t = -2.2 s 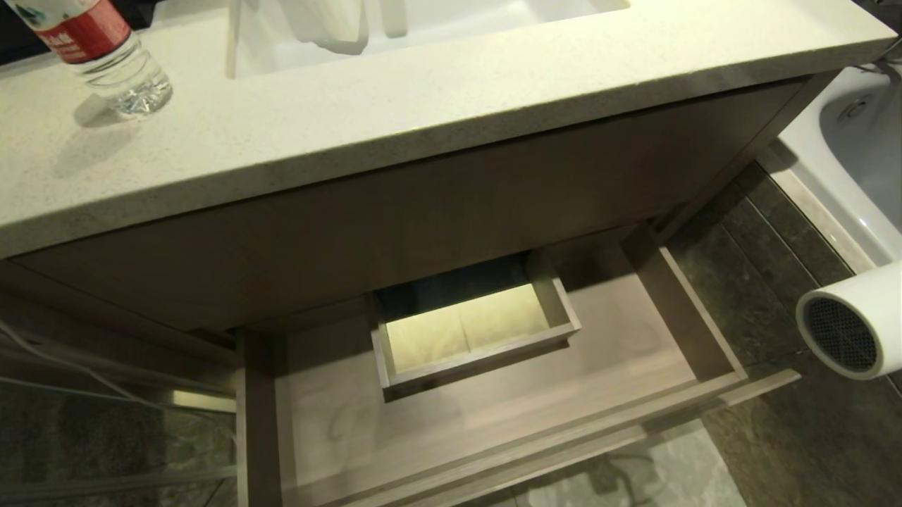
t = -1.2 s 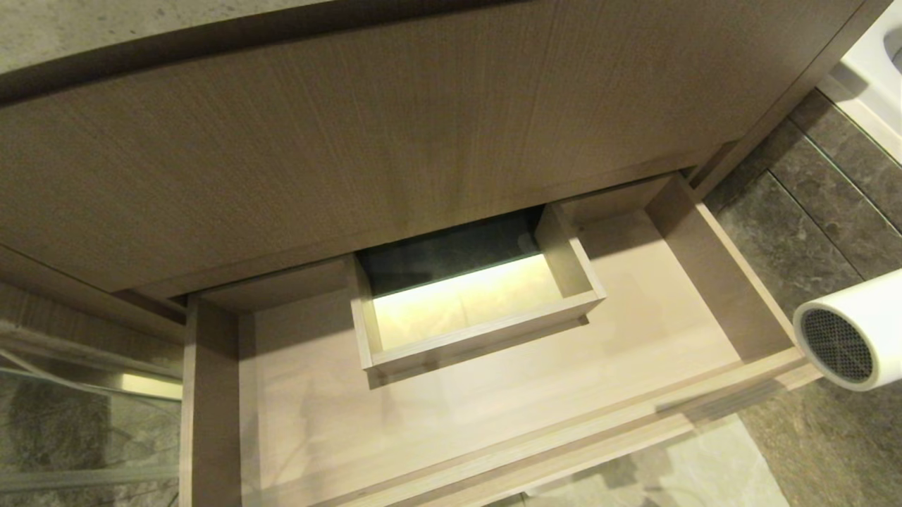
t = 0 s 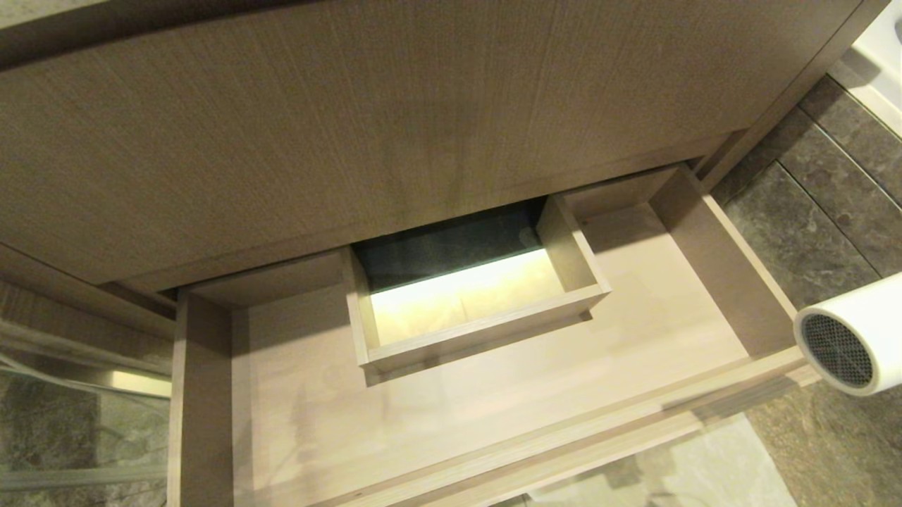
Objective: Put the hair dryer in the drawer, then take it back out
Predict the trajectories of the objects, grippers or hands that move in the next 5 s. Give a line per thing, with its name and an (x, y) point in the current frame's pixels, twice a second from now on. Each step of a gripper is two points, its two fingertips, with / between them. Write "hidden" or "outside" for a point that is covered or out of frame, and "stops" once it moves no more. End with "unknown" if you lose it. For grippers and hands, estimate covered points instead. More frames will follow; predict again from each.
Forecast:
white hair dryer with cord: (871, 337) (870, 340) (869, 350) (868, 360) (869, 362) (870, 366) (870, 365) (870, 365) (869, 363) (869, 362) (870, 342)
light wooden drawer: (481, 358) (481, 358) (481, 358) (478, 358) (449, 358) (373, 360) (374, 360) (412, 357) (503, 359) (543, 358) (543, 358)

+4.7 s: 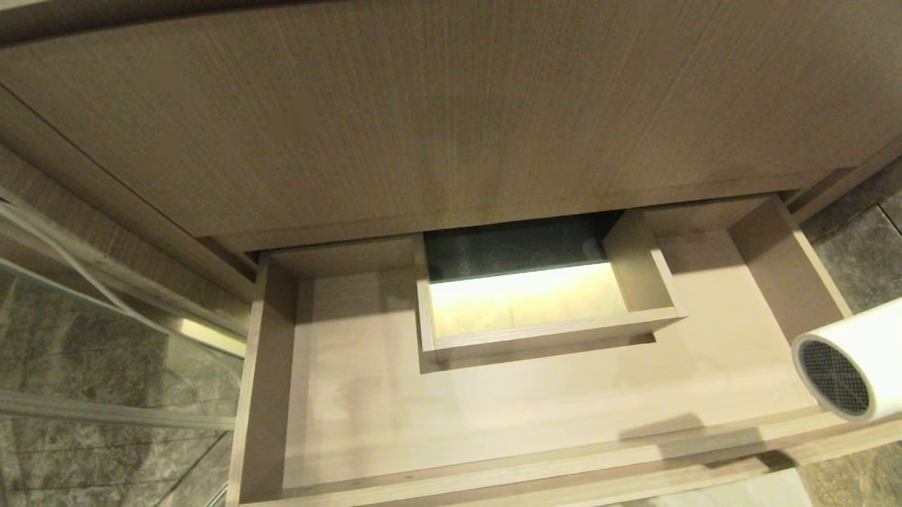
white hair dryer with cord: (870, 362) (870, 325) (868, 282) (799, 260) (778, 286) (759, 286) (725, 282) (707, 277) (701, 279) stops
robot's right gripper: outside outside (897, 356)/outside (791, 277)/(817, 270) (770, 303)/(792, 296) (750, 303)/(768, 295) (714, 291)/(732, 282) (698, 282)/(715, 273) (695, 283)/(711, 275) (693, 289)/(709, 281) (686, 296)/(717, 280)

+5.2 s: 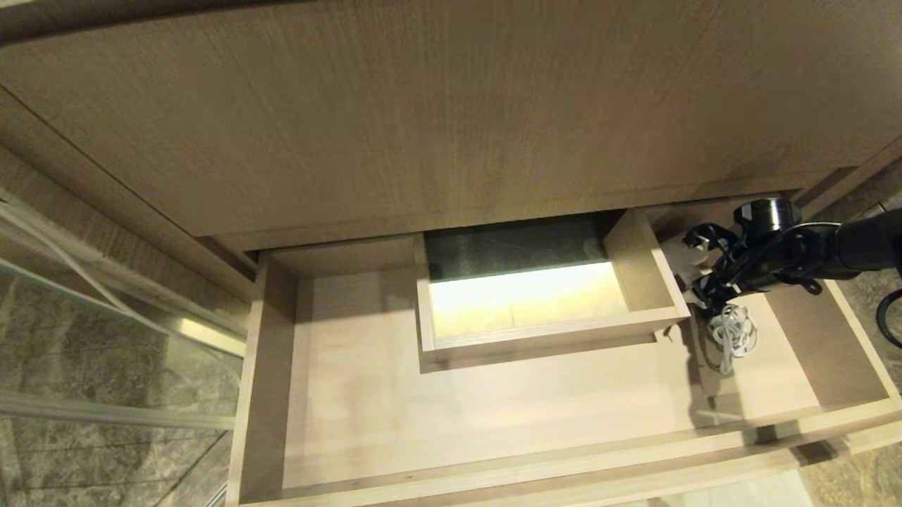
robot's right gripper: (684, 297)/(719, 279) (692, 280)/(737, 258) (725, 257)/(732, 253) (752, 247)/(754, 247) (820, 268)/(822, 267) outside outside outside outside outside outside

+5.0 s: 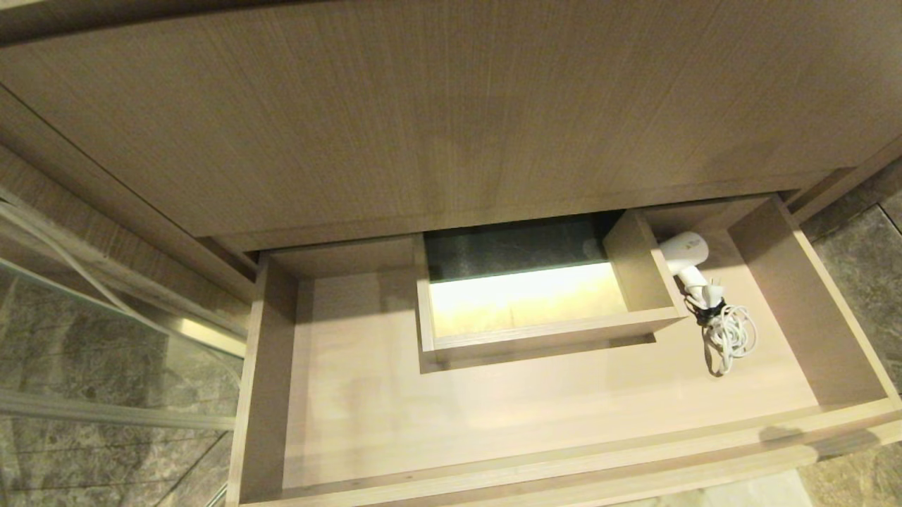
white hair dryer with cord: (698, 283) (698, 283) (698, 283) (698, 283) (696, 281) (692, 271) (681, 250) (663, 212) (654, 186) hidden hidden
light wooden drawer: (543, 358) (543, 358) (543, 358) (543, 358) (542, 356) (540, 345) (533, 318) (520, 270) (513, 240) (510, 226) (509, 224)
robot's right gripper: outside outside outside (901, 479)/outside (890, 457)/(892, 457) (879, 432)/(881, 432) (855, 390)/(857, 390) (827, 325)/(829, 325) (819, 281)/(821, 280) (791, 269)/(793, 269) (759, 248)/(761, 248)

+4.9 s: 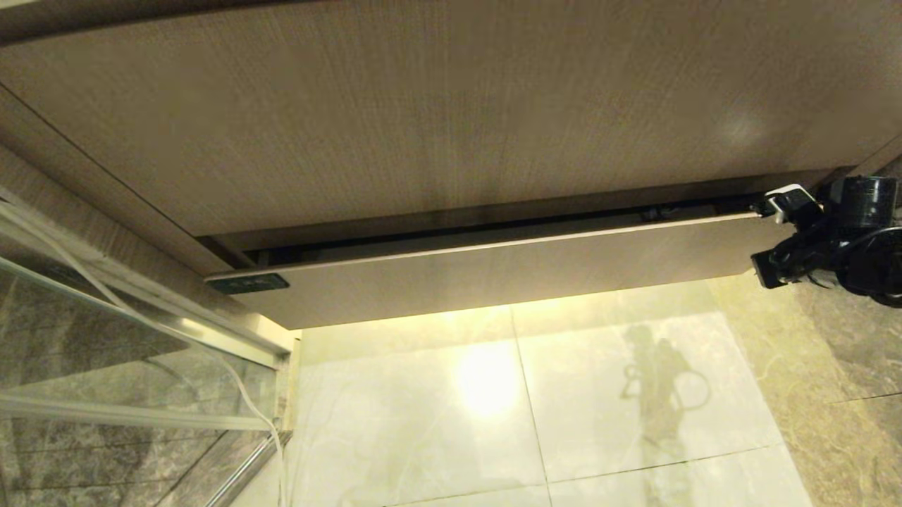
robot's right gripper: (767, 256)/(769, 256) (745, 238)/(747, 238) (735, 228)/(737, 228) (727, 220)/(728, 220) (725, 218)/(727, 218) (725, 217)/(727, 217) (730, 230)/(731, 230) (800, 262)/(801, 260) outside outside outside

